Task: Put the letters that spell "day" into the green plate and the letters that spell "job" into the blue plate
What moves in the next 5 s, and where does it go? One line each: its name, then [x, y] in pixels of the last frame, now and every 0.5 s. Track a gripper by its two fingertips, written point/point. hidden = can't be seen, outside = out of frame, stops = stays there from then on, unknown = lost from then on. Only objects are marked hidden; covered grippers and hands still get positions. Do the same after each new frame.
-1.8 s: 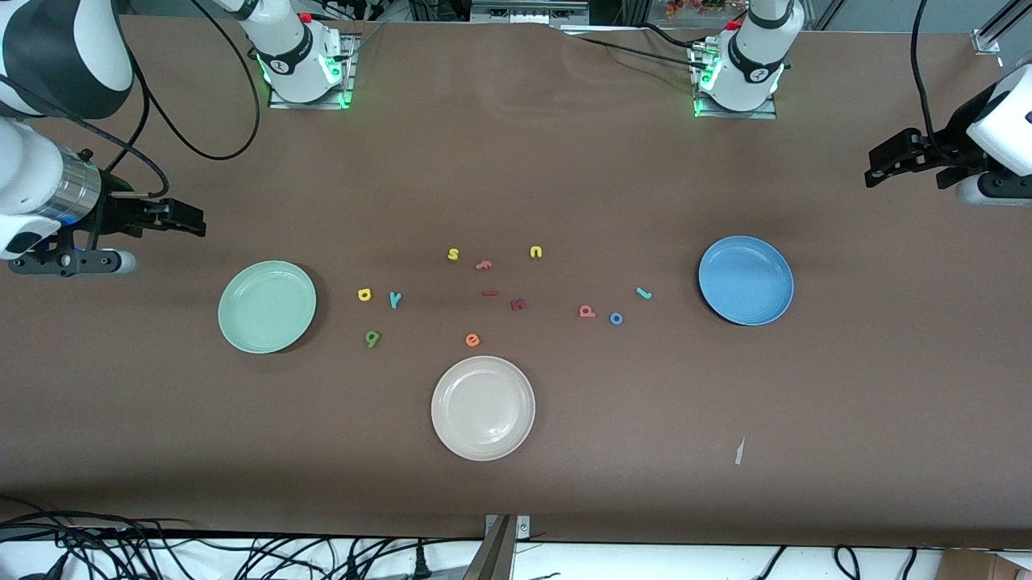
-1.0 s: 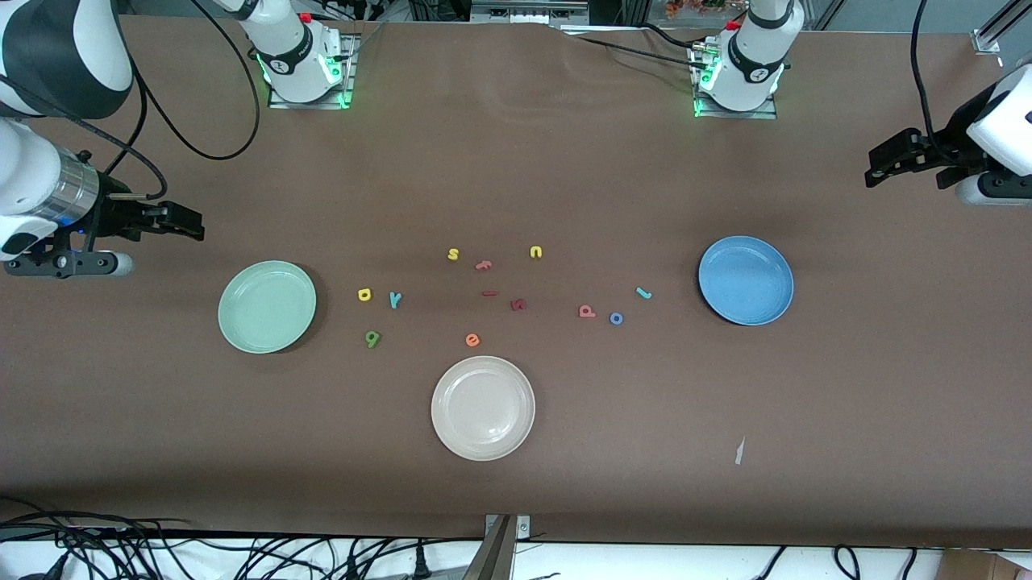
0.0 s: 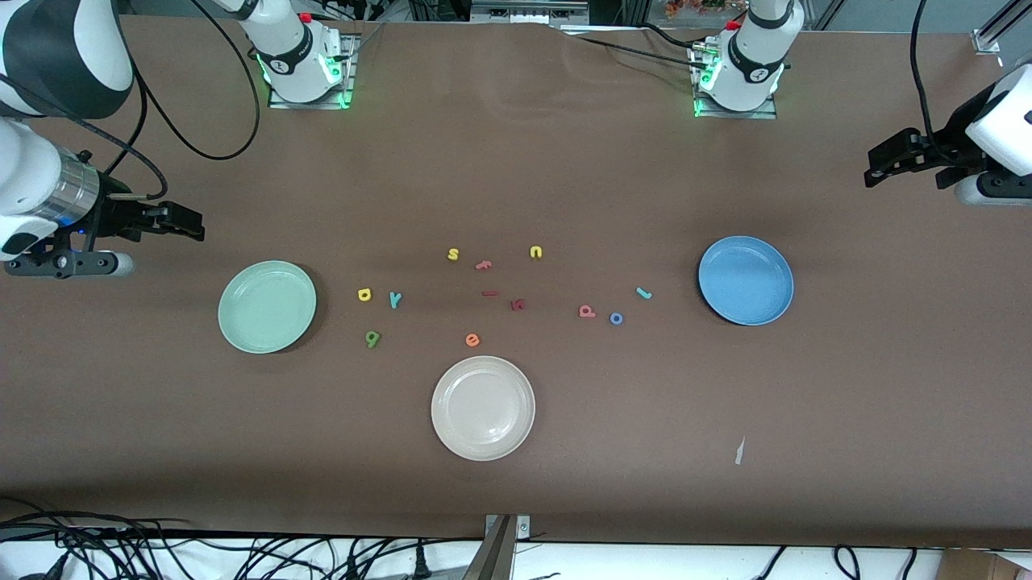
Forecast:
robot's left gripper: [868, 179]/[934, 181] [867, 179]/[933, 181] [863, 179]/[930, 181] [859, 178]/[926, 181] [864, 179]/[930, 181] [848, 184]/[913, 188] [774, 236]/[831, 244] [734, 268]/[787, 278] [690, 285]/[737, 296] [657, 282]/[701, 295] [635, 294]/[675, 307]
robot's right gripper: [143, 236]/[200, 235] [143, 236]/[200, 235] [143, 236]/[200, 235] [142, 238]/[199, 237] [141, 238]/[199, 237] [143, 239]/[200, 238] [153, 244]/[209, 243] [188, 247]/[242, 248] [245, 255]/[297, 257] [291, 268]/[339, 271] [304, 281]/[350, 284]

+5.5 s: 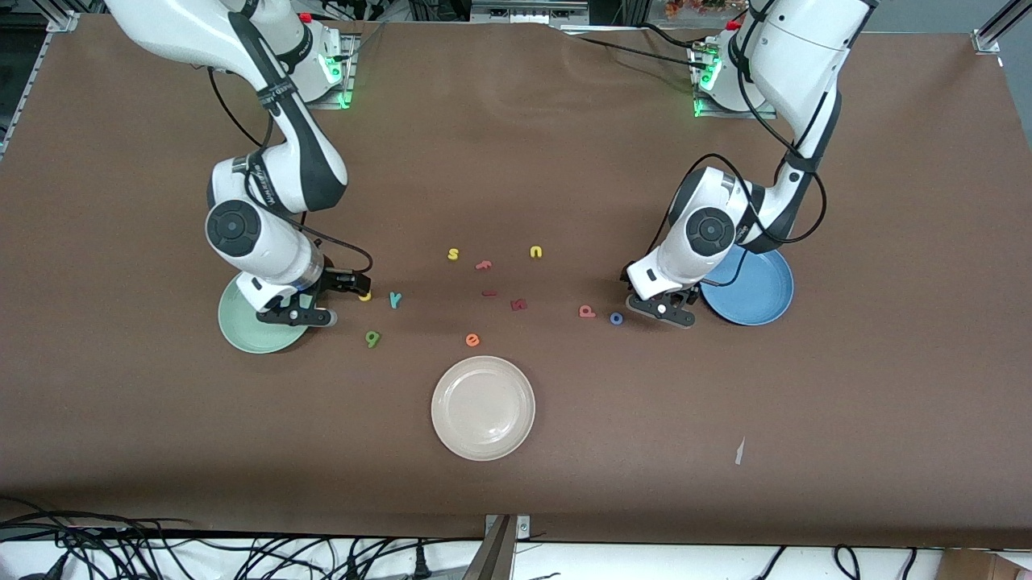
yellow letter d: [364, 295] [364, 295] [364, 295] [364, 295] [364, 295] [362, 297] [349, 299] [312, 301] [290, 304] [299, 310] hidden
robot's left gripper: [630, 286]/[669, 299] [630, 282]/[667, 296] [629, 282]/[663, 294] [632, 284]/[658, 294] [633, 286]/[655, 294] [633, 288]/[654, 296] [635, 289]/[653, 296] [636, 292]/[651, 297] [676, 296]/[693, 301] [731, 271]/[752, 277] [701, 270]/[728, 280]
robot's right gripper: [318, 289]/[361, 291] [333, 291]/[374, 292] [341, 293]/[377, 294] [347, 292]/[378, 293] [353, 294]/[372, 294] [356, 294]/[370, 295] [350, 297]/[362, 298] [297, 301]/[310, 301] [282, 303]/[297, 302] [273, 304]/[316, 303] [326, 293]/[368, 299]

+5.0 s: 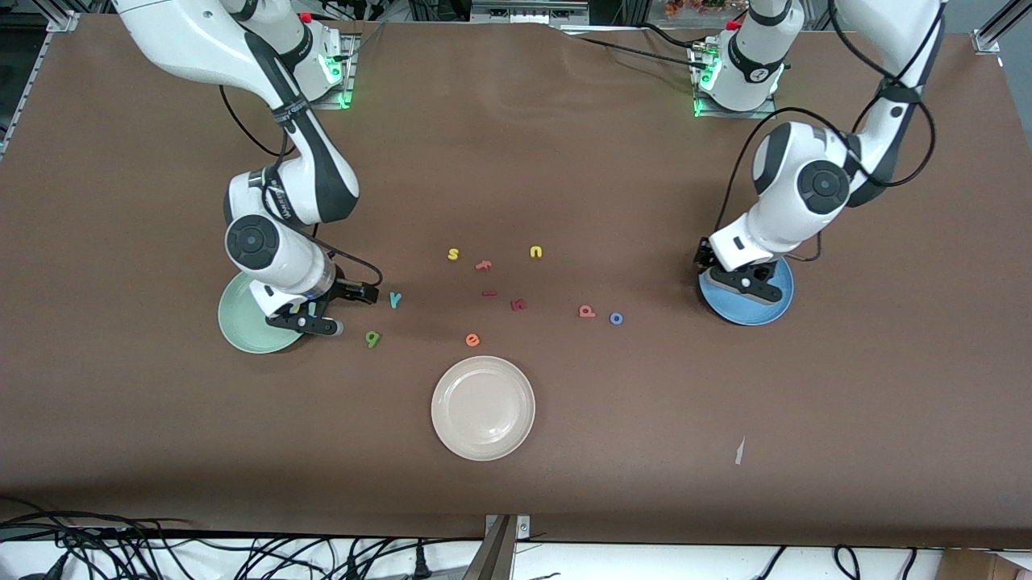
robot's left gripper: [699, 270]/[727, 281] [620, 288]/[646, 300] [603, 306]/[629, 318] [603, 306]/[628, 318] [603, 307]/[627, 319] [607, 310]/[625, 319] [608, 312]/[625, 320] [606, 313]/[622, 320] [608, 316]/[619, 322] [676, 313]/[689, 318] [741, 261]/[753, 266]
robot's right gripper: [327, 293]/[369, 299] [357, 292]/[396, 304] [373, 294]/[410, 306] [385, 299]/[405, 305] [394, 300]/[403, 303] [394, 304]/[400, 306] [379, 308]/[385, 310] [340, 315]/[346, 317] [296, 318]/[302, 318] [267, 312]/[283, 313] [287, 312]/[329, 321]

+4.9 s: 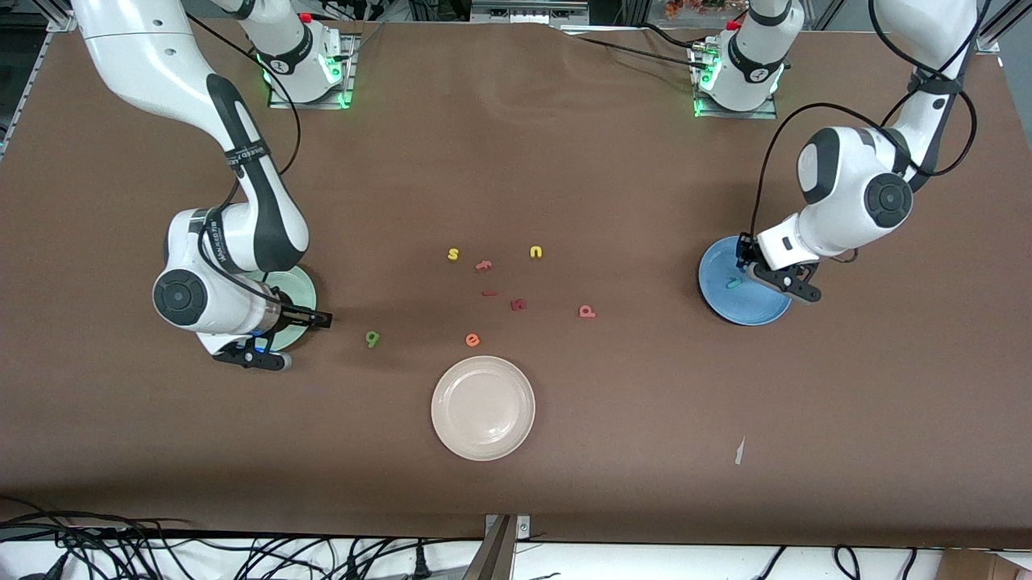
green letter a: [372, 338] [372, 338] hidden hidden hidden hidden hidden hidden hidden hidden [271, 316]
pinkish-red letter b: [587, 311] [587, 311] [587, 311] [587, 311] hidden hidden hidden hidden hidden hidden [747, 279]
robot's left gripper: [738, 265]/[750, 270] [733, 255]/[760, 268] [678, 269]/[705, 284] [598, 280]/[626, 293] [576, 298]/[603, 308] [572, 305]/[599, 315] [573, 307]/[592, 315] [573, 308]/[590, 315] [603, 319]/[621, 325] [672, 309]/[689, 317] [731, 273]/[748, 281]
robot's right gripper: [282, 313]/[324, 319] [328, 316]/[365, 332] [351, 322]/[385, 341] [362, 324]/[394, 342] [361, 327]/[388, 342] [365, 331]/[384, 342] [369, 335]/[379, 340] [368, 332]/[378, 337] [343, 319]/[355, 324] [298, 305]/[310, 308] [256, 307]/[277, 307]

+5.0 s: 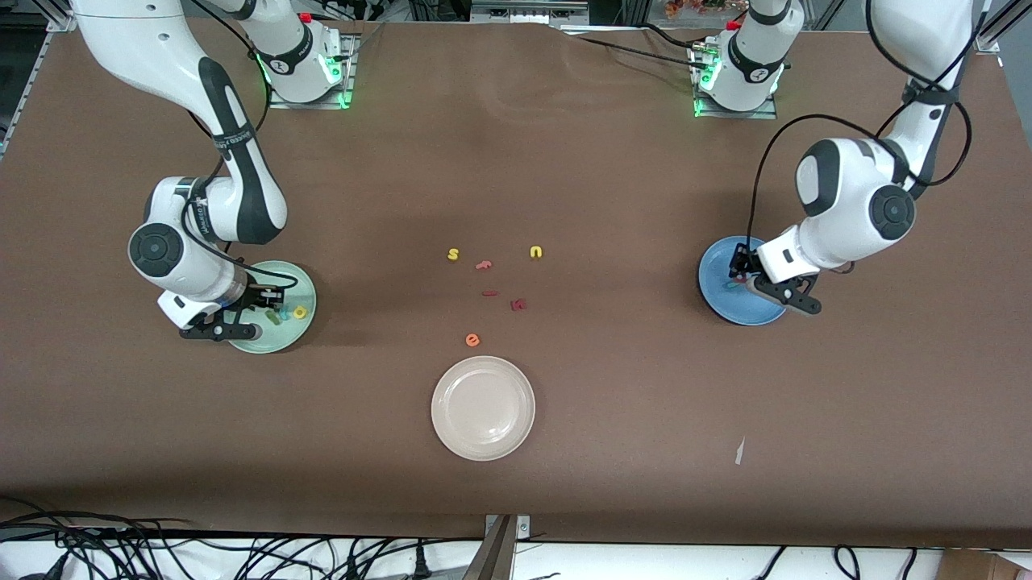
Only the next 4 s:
robot's left gripper: [732, 272]/[749, 280] [750, 252]/[781, 266] [764, 251]/[804, 268] [800, 231]/[848, 255] [897, 150]/[966, 181] [880, 155]/[951, 177] [874, 158]/[944, 167] stops
robot's right gripper: [255, 307]/[277, 307] [246, 288]/[293, 289] [236, 262]/[288, 264] [206, 238]/[263, 240] [154, 223]/[212, 227] [126, 200]/[185, 206] [126, 209]/[185, 215] [133, 214]/[191, 220] [134, 215]/[192, 220]

